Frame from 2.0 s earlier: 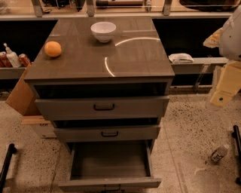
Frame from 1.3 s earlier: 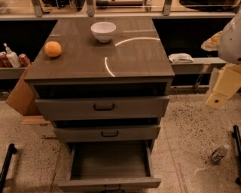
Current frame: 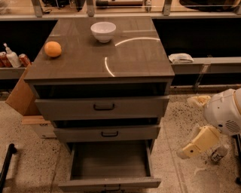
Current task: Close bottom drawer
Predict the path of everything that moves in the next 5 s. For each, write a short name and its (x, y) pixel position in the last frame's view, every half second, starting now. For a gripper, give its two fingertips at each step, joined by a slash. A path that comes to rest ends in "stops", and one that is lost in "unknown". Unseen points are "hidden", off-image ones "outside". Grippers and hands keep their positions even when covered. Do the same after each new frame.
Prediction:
robot gripper with yellow fingers: (180, 155)/(188, 100) (170, 160)/(179, 108) (161, 166)/(169, 119) (156, 169)/(163, 126) (149, 168)/(155, 135) (142, 163)/(143, 153) (138, 164)/(138, 161) (137, 167)/(137, 165) (136, 173)/(136, 171) (135, 180)/(135, 177) (134, 185)/(134, 182)

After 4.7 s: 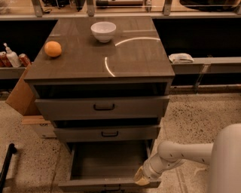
gray drawer with black handle: (110, 167) (110, 167) (110, 167) (110, 167) (110, 167) (110, 165) (110, 164) (110, 158) (110, 158) (110, 158) (110, 156)
robot gripper with yellow fingers: (135, 182)/(135, 179) (134, 187)/(134, 184) (133, 189)/(133, 187) (133, 191)/(133, 188) (132, 191)/(132, 190) (132, 191)/(132, 189) (131, 191)/(131, 188) (130, 187)/(130, 185) (131, 187)/(131, 185) (133, 183)/(133, 181) (133, 178)/(133, 176)

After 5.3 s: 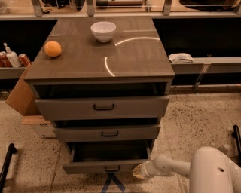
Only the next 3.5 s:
gray drawer with black handle: (110, 154) (110, 152) (110, 149) (110, 147) (110, 146) stops
robot gripper with yellow fingers: (133, 175)/(133, 172) (132, 170)/(132, 168) (132, 165)/(132, 163) (132, 161)/(132, 159) (132, 158)/(132, 155) (132, 156)/(132, 154) (133, 156)/(133, 154) (134, 162)/(134, 160)

